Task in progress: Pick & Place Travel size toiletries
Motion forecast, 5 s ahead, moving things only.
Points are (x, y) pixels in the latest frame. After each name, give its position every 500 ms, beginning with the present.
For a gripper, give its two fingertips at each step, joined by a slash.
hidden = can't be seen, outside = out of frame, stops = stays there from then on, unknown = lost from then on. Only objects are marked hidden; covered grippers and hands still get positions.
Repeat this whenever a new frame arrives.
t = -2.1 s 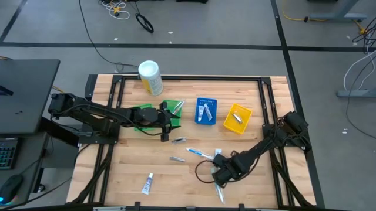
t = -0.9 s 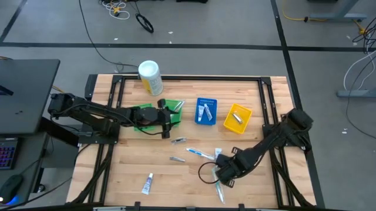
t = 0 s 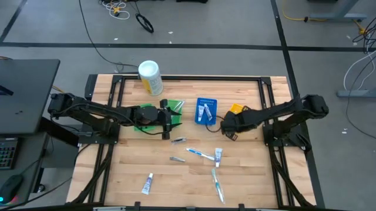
robot's left gripper: (181, 115)/(182, 123) (181, 116)/(182, 124) (182, 118)/(182, 127) (182, 118)/(182, 126) (182, 118)/(182, 126) (182, 119)/(182, 127) (181, 119)/(182, 127) (179, 121)/(180, 129) (178, 128)/(178, 136) (178, 130)/(178, 138) (178, 126)/(178, 134)
robot's right gripper: (236, 123)/(237, 121) (233, 124)/(234, 122) (231, 119)/(234, 114) (212, 116)/(216, 110) (205, 131)/(207, 124) (201, 134)/(203, 127) (201, 134)/(203, 127) (201, 134)/(203, 127) (201, 134)/(204, 128) (203, 137)/(205, 131) (203, 154)/(204, 148)

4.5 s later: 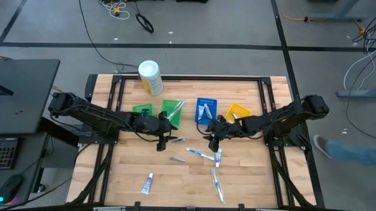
blue and white toothbrush: (200, 154) (200, 153) (200, 152) (199, 150) (197, 140) (197, 129) (196, 124) (194, 121) (192, 120) (183, 115) (172, 109)
robot's left gripper: (178, 130)/(178, 138) (178, 126)/(178, 134) (178, 126)/(178, 134) (178, 126)/(178, 134) (178, 126)/(178, 134) (182, 121)/(183, 130) (187, 116)/(187, 125) (187, 115)/(187, 125) (187, 114)/(187, 120) (187, 115)/(187, 117) (180, 105)/(180, 106)
robot's right gripper: (203, 137)/(205, 131) (203, 154)/(204, 148) (204, 157)/(205, 151) (204, 156)/(204, 155) (198, 143)/(198, 142) (203, 127)/(203, 126) (200, 125)/(200, 124) (198, 122)/(198, 121) (195, 121)/(195, 121) (195, 122)/(195, 120) (199, 121)/(200, 118)

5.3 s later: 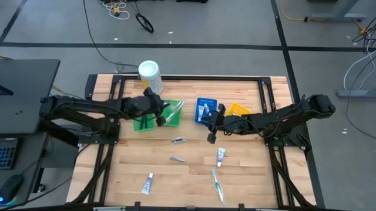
blue and white toothbrush: (165, 105) hidden hidden hidden (174, 105) stops
robot's left gripper: (169, 102)/(170, 103) (166, 103)/(167, 104) (168, 104)/(169, 106) (170, 101)/(171, 105) (171, 100)/(173, 105) (171, 102)/(172, 107) (165, 117)/(165, 122) (166, 122)/(166, 127) (168, 121)/(168, 125) (170, 116)/(171, 120) (171, 114)/(172, 119)
robot's right gripper: (200, 122)/(201, 119) (200, 122)/(201, 119) (200, 122)/(201, 119) (200, 122)/(201, 119) (201, 123)/(202, 120) (200, 130)/(201, 126) (194, 134)/(195, 129) (205, 141)/(205, 136) (209, 152)/(208, 147) (210, 158)/(208, 152) (222, 161)/(218, 154)

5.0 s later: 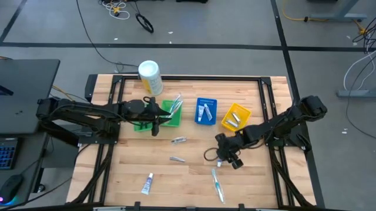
small toothpaste tube: (220, 157) (220, 157) hidden hidden hidden (204, 138) (204, 125) (203, 114) stops
robot's right gripper: (222, 161)/(218, 154) (222, 163)/(217, 157) (219, 163)/(215, 157) (217, 161)/(214, 158) (211, 158)/(209, 154) (199, 137)/(199, 133) (197, 112)/(199, 108) (201, 105)/(204, 101) (199, 108)/(203, 103) (198, 132)/(200, 126) (217, 170)/(219, 165)

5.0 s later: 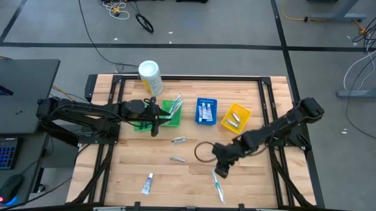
teal and white toothbrush: (218, 186) (218, 186) (216, 173) (213, 160) (201, 141) (186, 121) (183, 115) (183, 114) (183, 114) (183, 115) (181, 110)
robot's left gripper: (171, 115)/(172, 119) (171, 116)/(172, 121) (171, 119)/(171, 124) (171, 119)/(171, 124) (172, 119)/(172, 124) (180, 122)/(179, 127) (189, 119)/(189, 126) (190, 114)/(190, 123) (190, 117)/(190, 121) (190, 117)/(190, 119) (187, 111)/(187, 112)
robot's right gripper: (217, 170)/(219, 165) (212, 182)/(214, 176) (209, 173)/(211, 170) (207, 160)/(207, 160) (194, 131)/(194, 131) (181, 118)/(181, 117) (181, 114)/(181, 113) (181, 114)/(181, 113) (181, 113)/(181, 112) (181, 114)/(181, 113) (188, 115)/(189, 111)

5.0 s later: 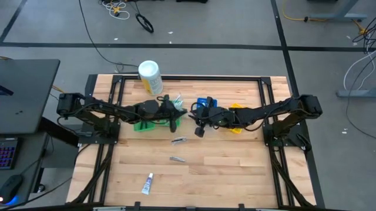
teal and white toothbrush: (181, 110) (171, 106) (167, 106) (166, 107) (171, 107) stops
robot's left gripper: (187, 111)/(187, 112) (172, 108)/(173, 109) (168, 108)/(168, 109) (165, 109)/(166, 110) (167, 113)/(168, 114) (166, 110)/(169, 113) (166, 107)/(169, 111) (168, 118)/(169, 123) (167, 119)/(169, 124) (162, 110)/(164, 115) (160, 106)/(162, 111)
robot's right gripper: (188, 115)/(189, 111) (195, 119)/(196, 115) (195, 115)/(197, 111) (195, 116)/(197, 112) (195, 116)/(196, 112) (195, 116)/(196, 112) (193, 118)/(194, 115) (187, 125)/(187, 121) (185, 122)/(186, 118) (180, 138)/(180, 132) (182, 144)/(181, 137)

